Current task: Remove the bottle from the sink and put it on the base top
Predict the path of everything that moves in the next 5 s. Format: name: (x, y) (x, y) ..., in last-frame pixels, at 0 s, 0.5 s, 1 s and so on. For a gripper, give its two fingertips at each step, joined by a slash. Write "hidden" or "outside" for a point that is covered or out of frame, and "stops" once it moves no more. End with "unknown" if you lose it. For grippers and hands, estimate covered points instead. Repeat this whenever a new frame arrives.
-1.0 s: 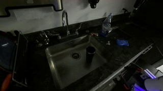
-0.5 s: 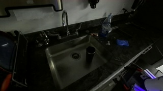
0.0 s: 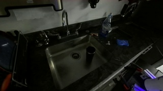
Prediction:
robot gripper: (122, 18)/(128, 16) (116, 23)/(122, 21) (109, 28)/(116, 26) (109, 28)/(116, 26) (109, 28)/(116, 26) (106, 32)/(111, 30) (103, 35)/(105, 33) (100, 41)/(100, 37) (96, 47)/(95, 40) (93, 47)/(90, 40) (92, 49)/(89, 41)

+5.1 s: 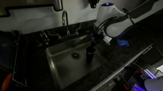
black tumbler bottle: (90, 54) (90, 54) (90, 54) (90, 54) (90, 54) (94, 49) (99, 45) (104, 40) (113, 36) (114, 37) (111, 37)
robot gripper: (92, 49)/(89, 41) (91, 50)/(88, 42) (92, 50)/(89, 44) (93, 50)/(91, 46) (94, 50)/(93, 48) (99, 44)/(98, 43) (104, 39)/(102, 38) (109, 33)/(108, 33) (121, 29)/(120, 29) (121, 31)/(120, 30) (118, 31)/(116, 30)

